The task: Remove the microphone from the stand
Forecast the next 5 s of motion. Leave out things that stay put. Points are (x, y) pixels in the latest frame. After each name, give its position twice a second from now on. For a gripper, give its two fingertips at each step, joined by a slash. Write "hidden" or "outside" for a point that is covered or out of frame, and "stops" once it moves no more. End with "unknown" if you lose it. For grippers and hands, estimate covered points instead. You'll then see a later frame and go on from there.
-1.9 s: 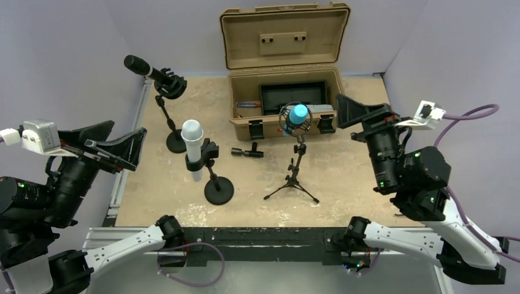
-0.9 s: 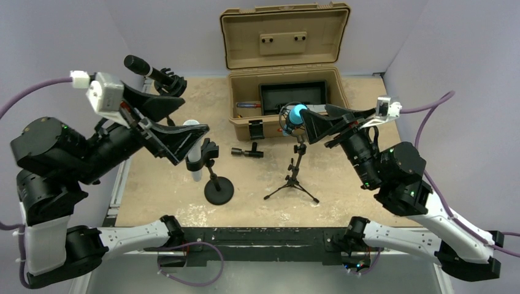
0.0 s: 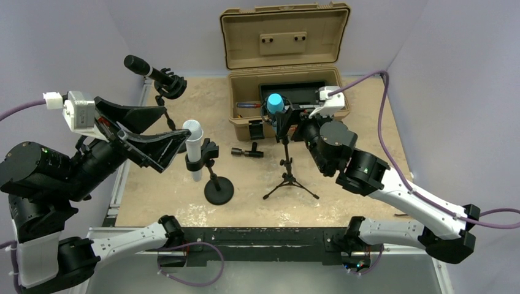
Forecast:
blue microphone: (275, 110) (281, 113) (278, 111) (291, 117) (293, 118) (294, 117) (311, 108) (361, 102) hidden (342, 127) (340, 136)
black tripod stand with shock mount: (285, 149) (287, 149) (287, 149) (294, 152) stops
robot's left gripper: (168, 107)/(191, 129) (177, 107)/(199, 129) (179, 108)/(201, 130) (184, 109)/(206, 131) (189, 110)/(211, 132) (192, 110)/(213, 132) (203, 109)/(226, 130) (212, 106)/(235, 127) (244, 97)/(265, 120) (257, 106)/(275, 130) (270, 117)/(286, 138)
robot's right gripper: (278, 111)/(303, 109) (269, 108)/(292, 105) (280, 108)/(304, 106) (275, 111)/(301, 108) (284, 111)/(299, 109) (287, 111)/(301, 110) (309, 97)/(324, 96) (379, 83)/(391, 86) (348, 108)/(361, 115) (350, 107)/(361, 113) (354, 119)/(362, 125)

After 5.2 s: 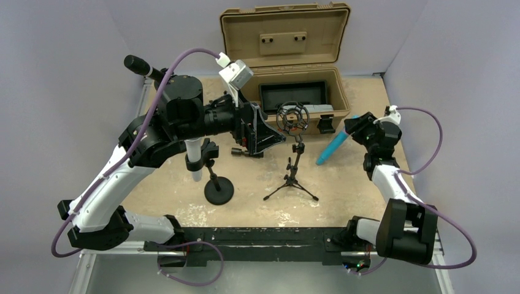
blue microphone: (339, 140) (334, 155) (318, 160) (306, 161) (303, 161) (304, 161) (305, 161) (309, 160) stops
black tripod stand with shock mount: (294, 153) (294, 153) (294, 153) (289, 153) (287, 153) (287, 152) (286, 153) (284, 154) (281, 155) (282, 157) (289, 159)
robot's left gripper: (268, 117)/(285, 137) (266, 115)/(284, 135) (265, 116)/(283, 136) (266, 117)/(284, 137) (264, 116)/(283, 136) (279, 113)/(296, 131) (284, 118)/(300, 134) (279, 127)/(296, 155) (256, 153)/(270, 179) (266, 171)/(283, 190) (281, 180)/(297, 193)
robot's right gripper: (347, 121)/(354, 126) (344, 125)/(356, 133) (339, 132)/(351, 140) (308, 115)/(325, 112) (307, 101)/(327, 93) (272, 139)/(292, 131) (271, 146)/(291, 142) (281, 143)/(291, 139) (276, 143)/(285, 139) (280, 144)/(289, 140) (287, 143)/(297, 140)

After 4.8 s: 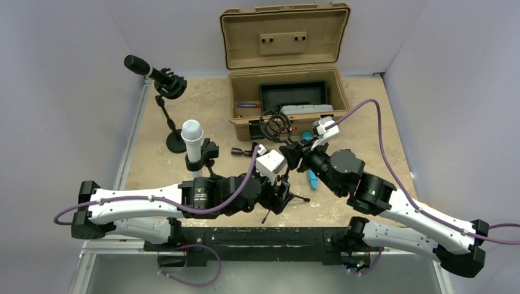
black tripod stand with shock mount: (284, 161) (299, 156) (308, 153) (318, 147) (323, 146) (322, 147) (320, 148) stops
robot's left gripper: (276, 179)/(293, 194) (287, 185)/(301, 193) (299, 187)/(310, 191) (309, 175)/(318, 176) (309, 170)/(318, 171) (305, 169)/(315, 170) (308, 163)/(316, 170) (311, 163)/(318, 172) (310, 163)/(316, 171) (310, 167)/(314, 172) (311, 170)/(314, 172)
robot's right gripper: (282, 146)/(291, 142) (300, 139)/(309, 137) (312, 136)/(322, 134) (326, 132)/(336, 131) (333, 130)/(343, 129) (330, 130)/(340, 130) stops

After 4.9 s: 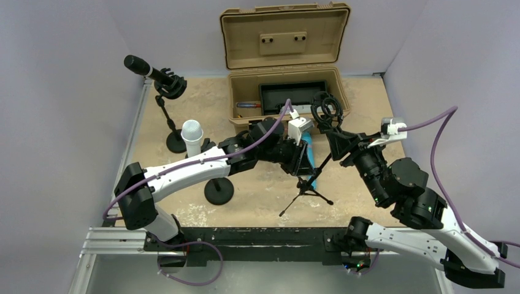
black tripod stand with shock mount: (320, 152) (321, 153) (321, 151) (319, 154) (318, 156) (318, 155) (317, 153) (315, 144) (311, 149) stops
robot's left gripper: (311, 170)/(314, 172) (311, 173)/(315, 173) (308, 168)/(313, 167) (299, 152)/(309, 161) (309, 169)/(314, 179) (310, 170)/(314, 177) (307, 170)/(311, 173) (302, 163)/(306, 161) (296, 168)/(309, 156) (296, 158)/(307, 163) (298, 163)/(306, 169)
robot's right gripper: (329, 131)/(339, 130) (330, 129)/(339, 127) (331, 127)/(340, 124) (327, 131)/(337, 128) (326, 131)/(335, 129) (327, 131)/(336, 129) (326, 132)/(336, 129) (328, 124)/(337, 122) (323, 127)/(331, 124) (321, 128)/(330, 125) (319, 128)/(327, 125)

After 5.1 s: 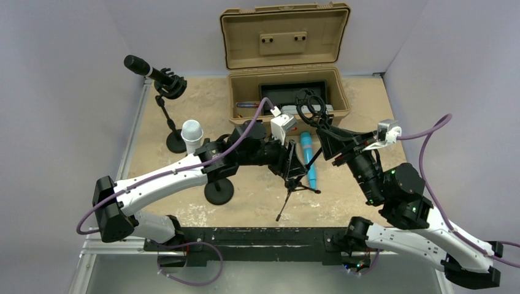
black tripod stand with shock mount: (309, 151) (309, 152) (306, 153) (305, 151) (311, 153) (332, 142) (371, 119) (383, 112) (370, 120) (353, 119) (351, 120)
robot's left gripper: (299, 165)/(306, 171) (300, 172)/(304, 175) (301, 174)/(304, 173) (298, 173)/(313, 163) (296, 155)/(314, 154) (292, 152)/(306, 160) (274, 151)/(283, 165) (266, 156)/(273, 171) (261, 157)/(268, 173) (256, 161)/(263, 178) (254, 165)/(260, 182)
robot's right gripper: (319, 128)/(327, 125) (319, 128)/(328, 125) (317, 127)/(325, 124) (315, 126)/(324, 123) (320, 125)/(330, 125) (346, 117)/(356, 122) (393, 98)/(403, 106) (401, 95)/(408, 103) (386, 98)/(393, 105) (359, 99)/(367, 106) (355, 98)/(364, 106)

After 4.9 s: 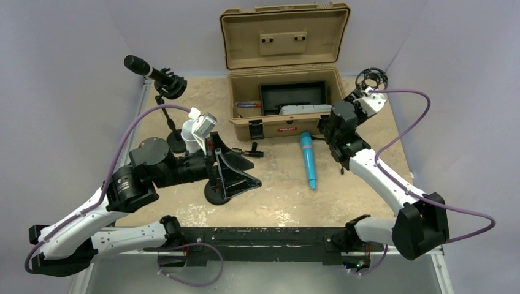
white microphone: (193, 148) (193, 148) (193, 148) (193, 148) (193, 148) (193, 148) (201, 150) (225, 155) (227, 154) (223, 155) (222, 156)
black round-base stand with clip: (212, 174) (212, 174) (212, 174) (212, 174) (212, 174) (212, 174) (217, 174) (229, 176) stops
robot's left gripper: (254, 165)/(261, 181) (253, 165)/(260, 181) (253, 156)/(262, 175) (229, 132)/(243, 157) (162, 127)/(189, 139) (186, 125)/(212, 132) (206, 129)/(220, 137) (243, 138)/(250, 154) (240, 138)/(248, 153) (235, 139)/(243, 154) (234, 140)/(242, 155)
robot's right gripper: (356, 98)/(364, 106) (341, 102)/(361, 114) (335, 75)/(358, 82) (247, 133)/(264, 116) (235, 148)/(247, 126) (240, 150)/(253, 127) (243, 152)/(257, 129) (249, 156)/(261, 127) (237, 169)/(244, 138) (232, 170)/(237, 144) (229, 174)/(233, 149)

